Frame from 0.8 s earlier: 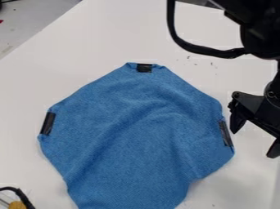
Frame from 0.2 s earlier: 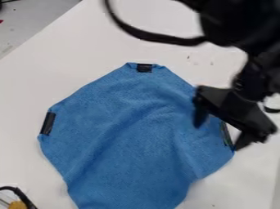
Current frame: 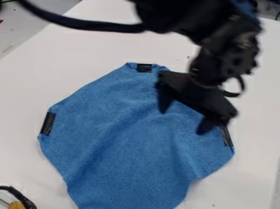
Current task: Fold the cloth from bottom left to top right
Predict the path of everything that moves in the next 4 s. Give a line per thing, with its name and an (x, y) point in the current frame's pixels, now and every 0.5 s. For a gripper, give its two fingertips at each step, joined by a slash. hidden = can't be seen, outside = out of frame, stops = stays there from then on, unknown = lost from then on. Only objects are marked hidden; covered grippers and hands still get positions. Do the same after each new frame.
blue cloth: (135, 140) (135, 140) (135, 140) (134, 140) (133, 137) (135, 137) (143, 139) (153, 140) (163, 141)
black gripper: (162, 113)/(198, 134) (96, 117)/(131, 133) (48, 122)/(81, 134) (31, 125)/(61, 136) (44, 120)/(59, 126) (54, 123)/(60, 126) (95, 128)/(105, 133) (144, 131)/(161, 139) (193, 134)/(217, 144)

